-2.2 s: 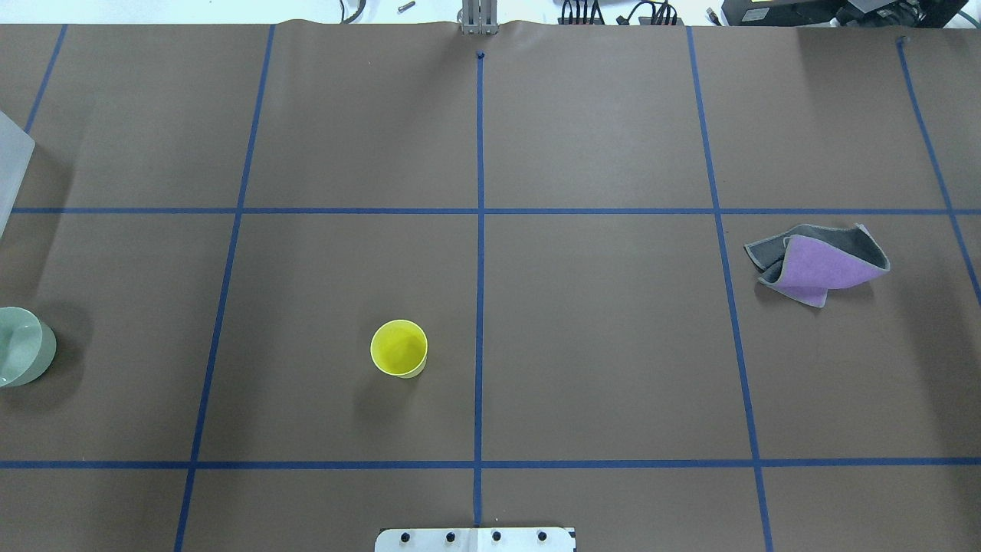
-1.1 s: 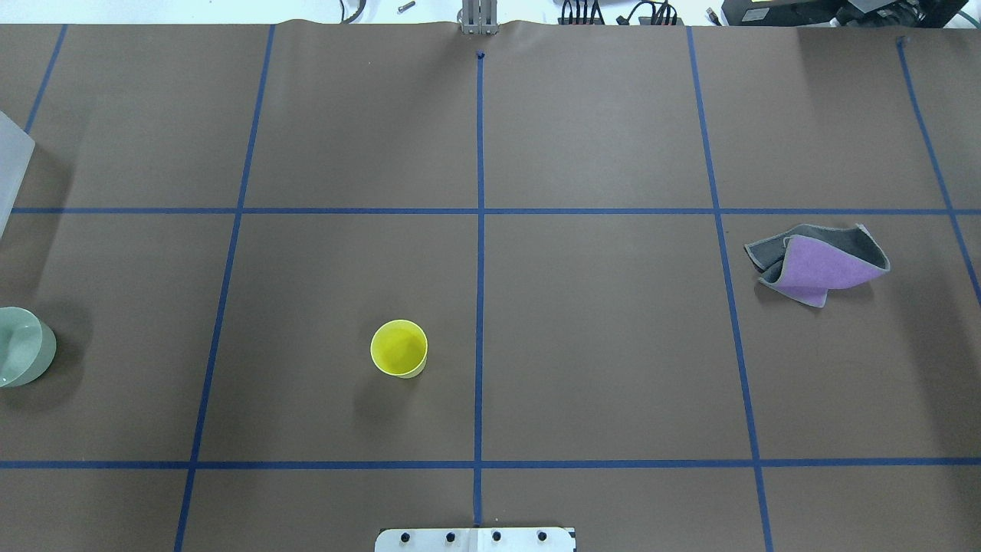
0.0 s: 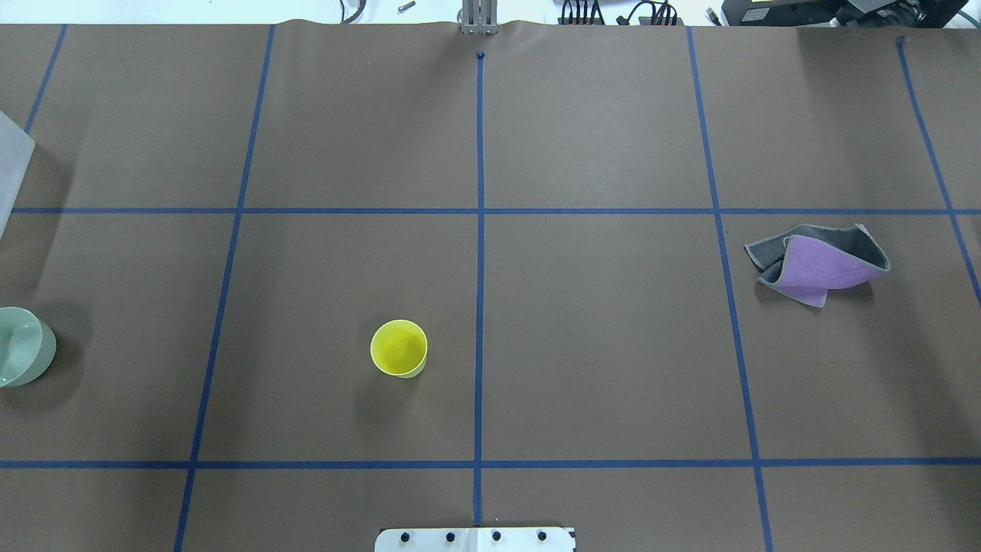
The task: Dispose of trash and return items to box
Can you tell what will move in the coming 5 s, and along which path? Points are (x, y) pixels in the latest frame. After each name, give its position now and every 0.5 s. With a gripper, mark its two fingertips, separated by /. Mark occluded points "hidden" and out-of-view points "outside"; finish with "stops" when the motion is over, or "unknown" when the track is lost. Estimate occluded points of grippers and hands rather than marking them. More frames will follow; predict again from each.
pale green bowl: (18, 347) (18, 347) (18, 347) (21, 348) (19, 330) (6, 281) hidden hidden hidden hidden hidden

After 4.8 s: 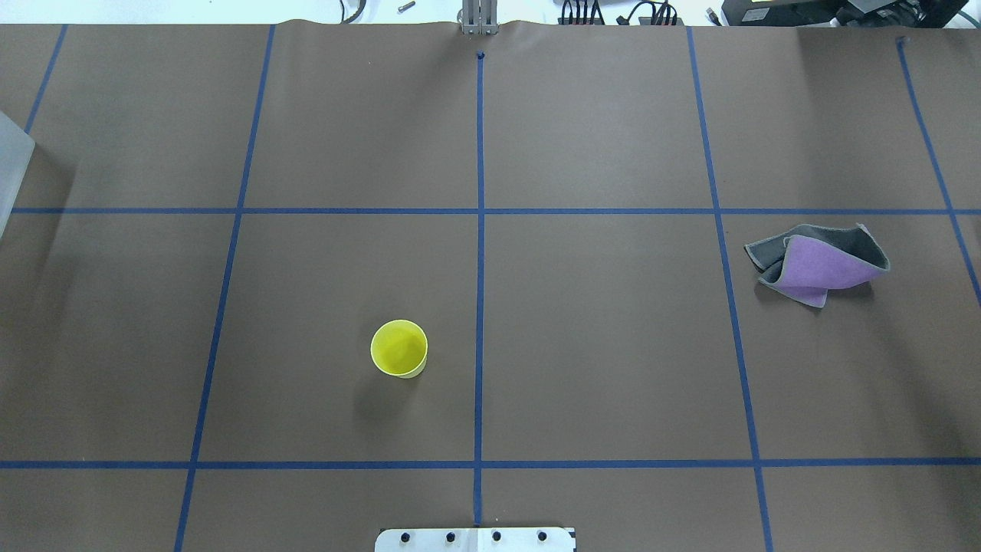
yellow cup: (398, 348) (398, 348) (398, 348) (398, 348) (398, 348) (398, 348) (397, 350) (382, 335) (344, 284) (286, 231) (97, 173)
left gripper: outside outside (43, 167)/(41, 181) (126, 204)/(125, 219) (289, 278)/(289, 293) (386, 330)/(386, 346) (410, 352)/(410, 368) (393, 335)/(391, 350) (346, 274)/(344, 289) (279, 213)/(277, 229) (84, 159)/(78, 175)

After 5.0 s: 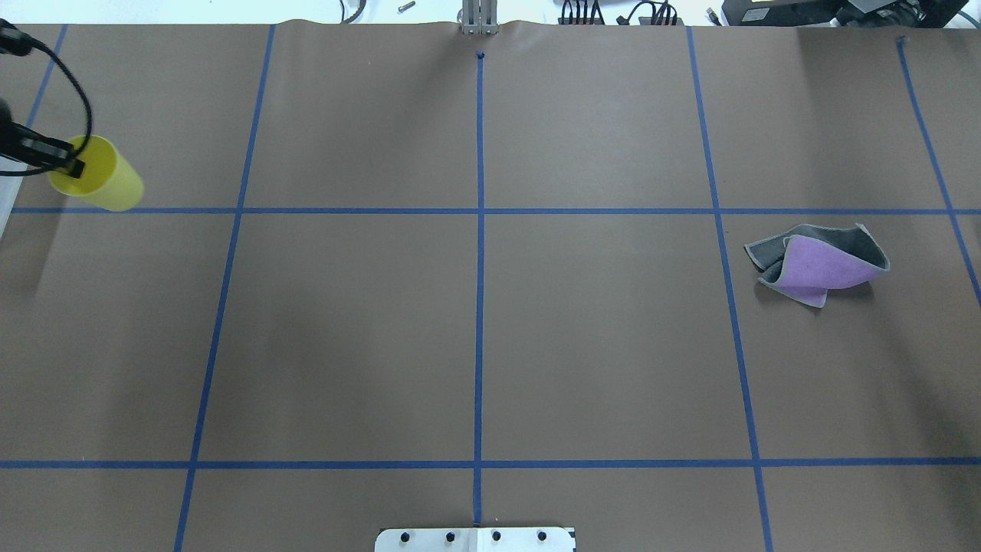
right gripper: outside outside outside outside outside outside outside outside (859, 199)/(855, 222) (789, 194)/(791, 215) (793, 220)/(796, 238)

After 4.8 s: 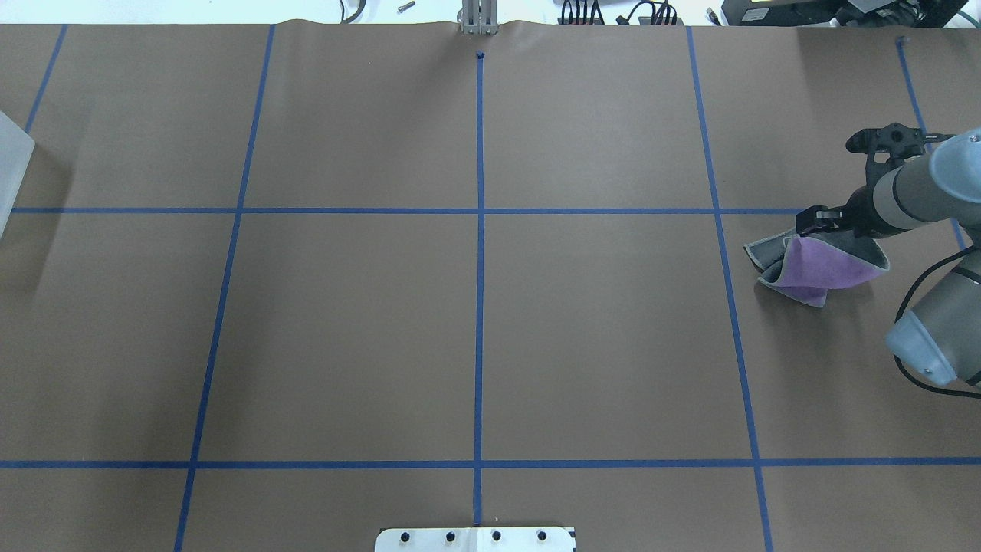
purple and grey cloth: (817, 262) (817, 262) (812, 260) (812, 250) (873, 238) (976, 235) hidden hidden hidden hidden hidden
right gripper: (795, 216)/(799, 235) (786, 230)/(789, 247) (792, 228)/(794, 242) (809, 213)/(811, 227) (825, 198)/(828, 212) outside outside outside outside outside outside

